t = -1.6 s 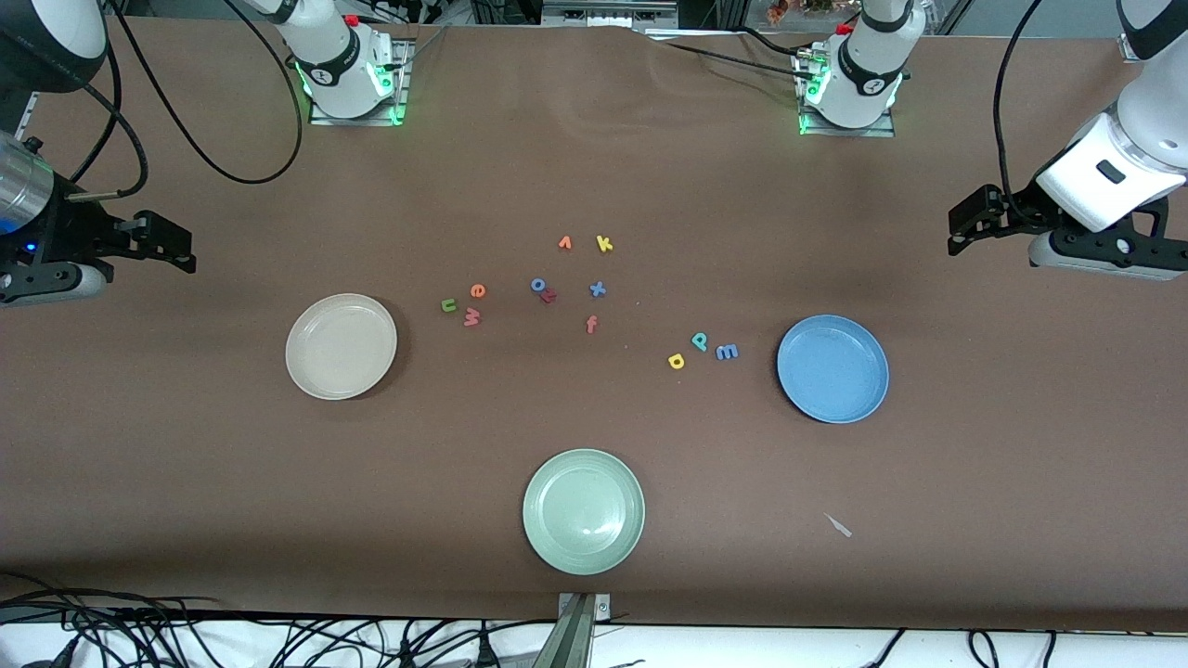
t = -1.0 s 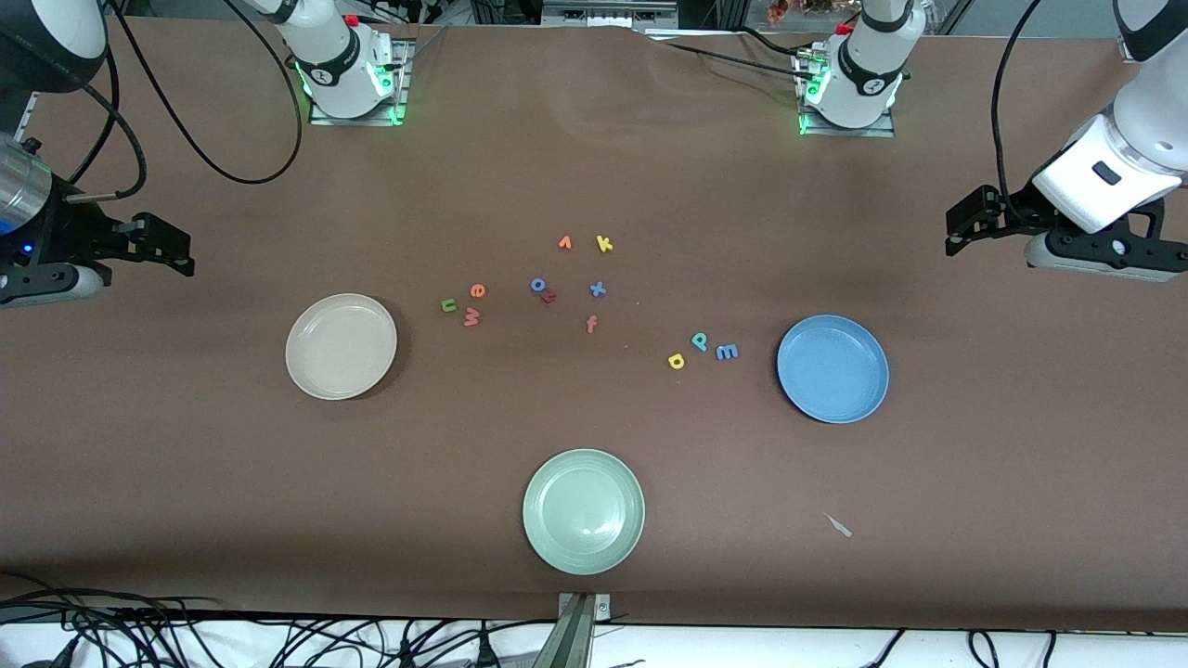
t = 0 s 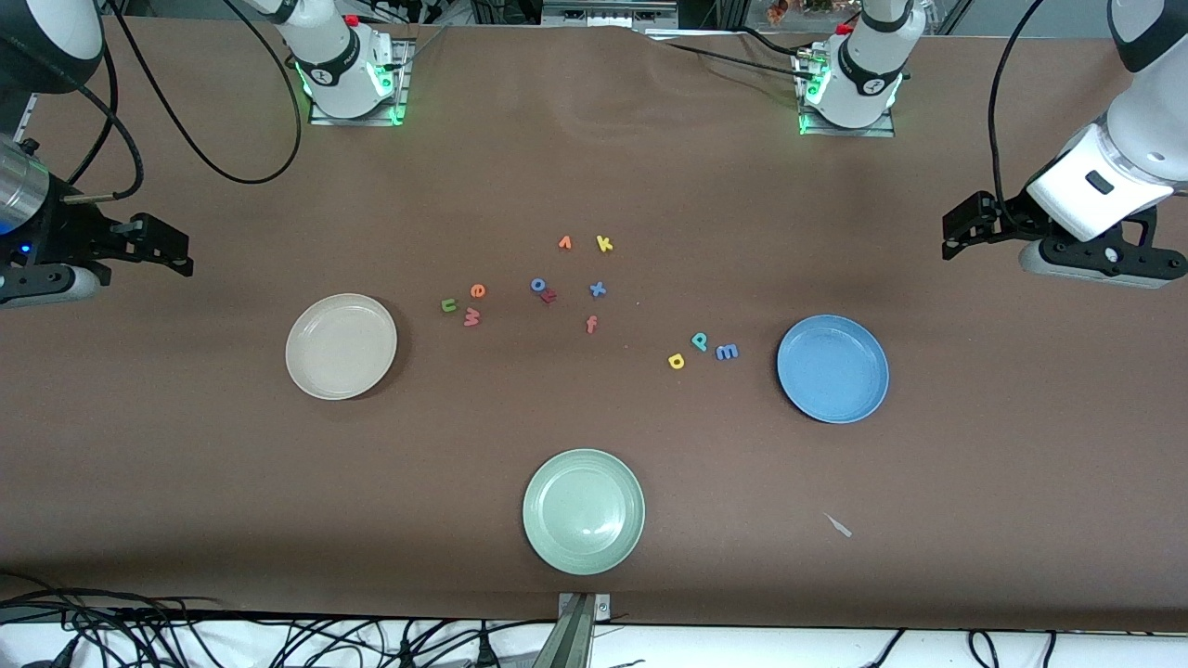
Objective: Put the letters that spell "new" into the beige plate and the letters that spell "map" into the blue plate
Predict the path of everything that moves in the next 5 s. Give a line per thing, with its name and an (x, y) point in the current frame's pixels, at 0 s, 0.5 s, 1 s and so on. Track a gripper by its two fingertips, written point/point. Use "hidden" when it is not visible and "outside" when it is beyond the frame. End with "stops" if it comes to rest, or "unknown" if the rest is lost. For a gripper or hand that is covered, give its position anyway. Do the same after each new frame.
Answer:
robot's left gripper: (946, 253)/(1019, 263) (946, 253)/(1019, 263) (946, 253)/(1019, 263) (945, 254)/(1018, 264) (945, 262)/(1018, 273) (943, 264)/(1015, 275) (943, 265)/(1016, 275) (936, 269)/(1007, 280) stops

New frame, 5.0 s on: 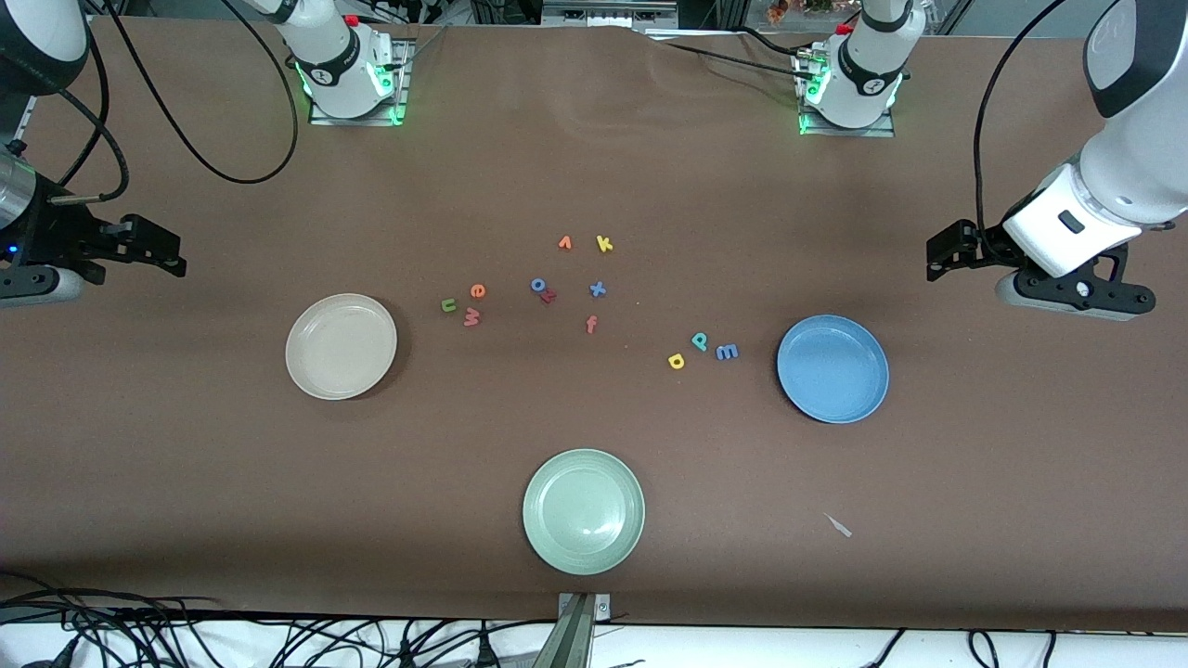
robot's left gripper: (931, 274)/(1001, 284) (931, 274)/(1002, 284) (931, 274)/(1002, 284) (930, 276)/(1000, 286) (929, 278)/(999, 288) (929, 278)/(999, 288) (929, 278)/(999, 288) (927, 278)/(997, 289) (889, 303)/(954, 316) (816, 326)/(874, 347) (723, 343)/(763, 381)

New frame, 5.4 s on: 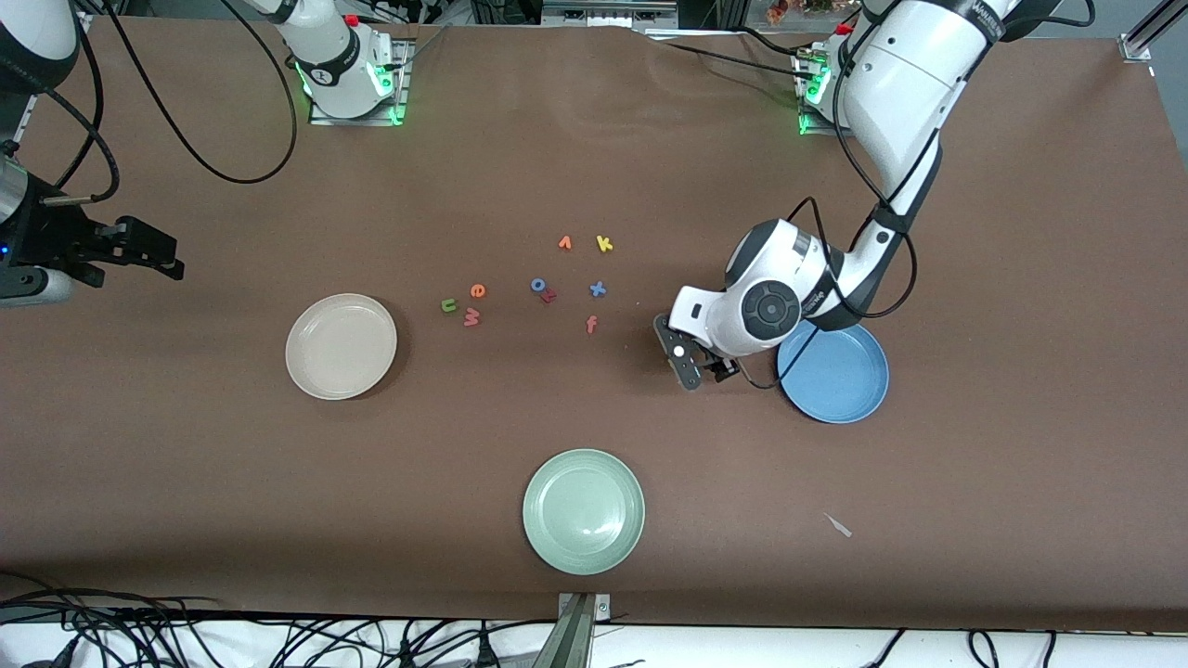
robot's left gripper: (687, 319)/(708, 363) (715, 315)/(724, 357) (721, 332)/(727, 366) (730, 352)/(731, 356) (736, 356)/(736, 358) (724, 331)/(727, 364) (725, 337)/(728, 372) (726, 353)/(728, 366) (787, 363)/(791, 377) (837, 376)/(845, 389) (866, 356)/(876, 367)
robot's right gripper: (106, 279)/(178, 272) (101, 278)/(174, 271) (191, 291)/(259, 286) (297, 327)/(360, 325) (367, 329)/(419, 330) (403, 312)/(451, 312) (410, 310)/(455, 311) (414, 305)/(459, 305) (416, 305)/(458, 305) (428, 307)/(458, 306) (440, 308)/(453, 308)

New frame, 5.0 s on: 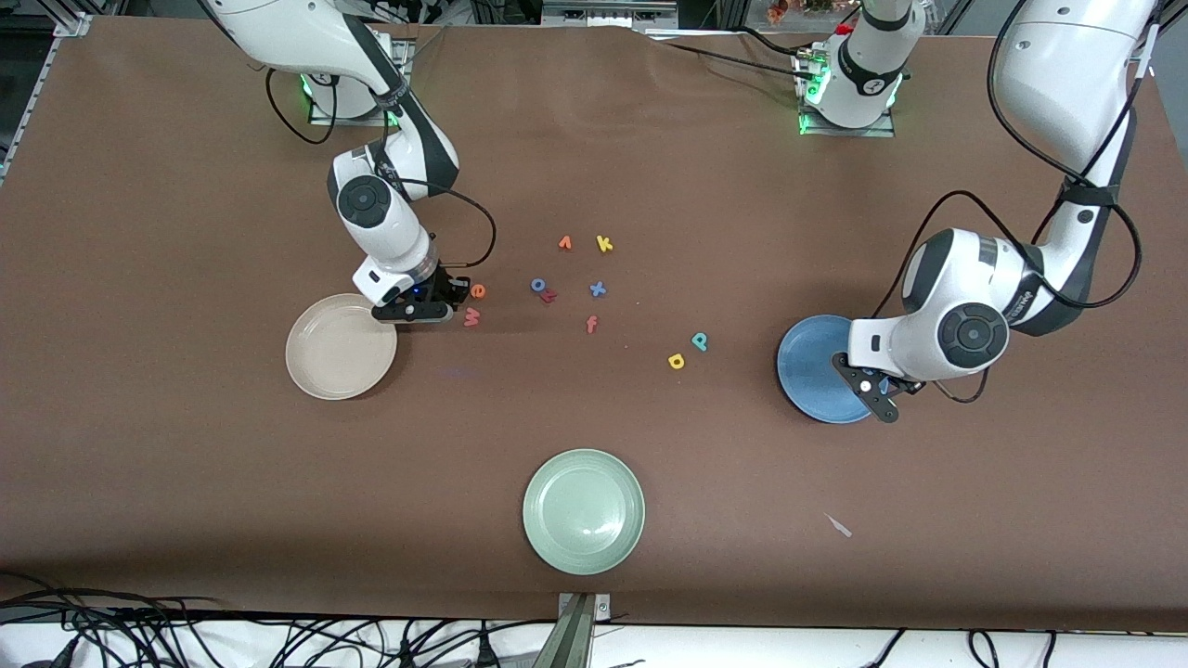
green letter n: (449, 304) hidden hidden (342, 356) stops
red letter w: (472, 317) (472, 317) (472, 317) (472, 317) (472, 317) (472, 317) (463, 319) (417, 329) (371, 340) hidden (362, 341)
robot's left gripper: (864, 355)/(874, 366) (839, 357)/(850, 367) (829, 362)/(840, 372) (828, 362)/(839, 371) (824, 358)/(847, 379) (784, 354)/(828, 380) (701, 333)/(748, 345) (684, 332)/(717, 343) (692, 335)/(705, 339) (693, 337)/(705, 341) (752, 354)/(766, 359)
robot's right gripper: (440, 308)/(453, 308) (399, 319)/(413, 318) (332, 335)/(358, 331) (385, 324)/(422, 323) (449, 319)/(485, 322) (455, 323)/(481, 325) (464, 321)/(477, 322) (430, 326)/(444, 326) (341, 333)/(358, 331) (373, 321)/(407, 321) (442, 296)/(474, 300)

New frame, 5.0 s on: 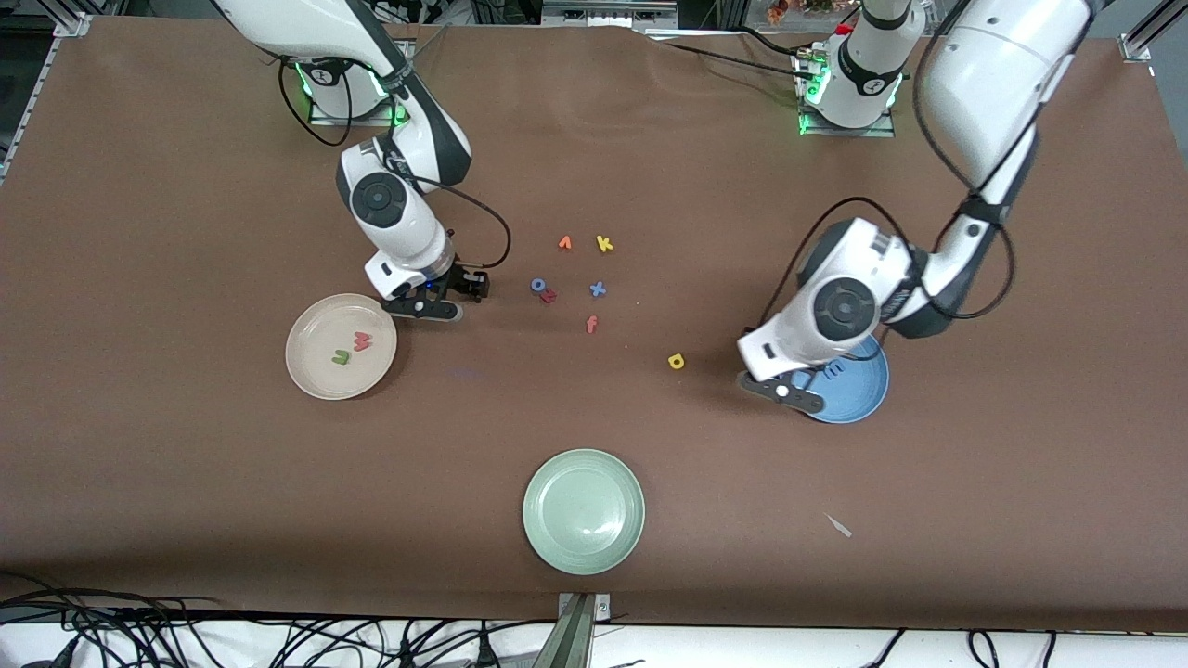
orange letter e: hidden (477, 289) (472, 291) (431, 301) (390, 312) (360, 319) stops
robot's left gripper: (760, 354)/(774, 359) (811, 352)/(823, 358) (795, 347)/(816, 359) (785, 345)/(829, 370) (780, 354)/(826, 380) (750, 347)/(794, 377) (676, 346)/(709, 384) (654, 334)/(683, 372) (664, 341)/(686, 374) (672, 357)/(680, 369) (772, 358)/(785, 369)
robot's right gripper: (444, 295)/(476, 299) (460, 293)/(490, 296) (469, 293)/(484, 294) (441, 305)/(455, 306) (343, 323)/(358, 321) (324, 317)/(360, 314) (275, 318)/(330, 313) (200, 286)/(264, 281) (140, 274)/(211, 267) (127, 273)/(200, 267) (104, 262)/(180, 257)

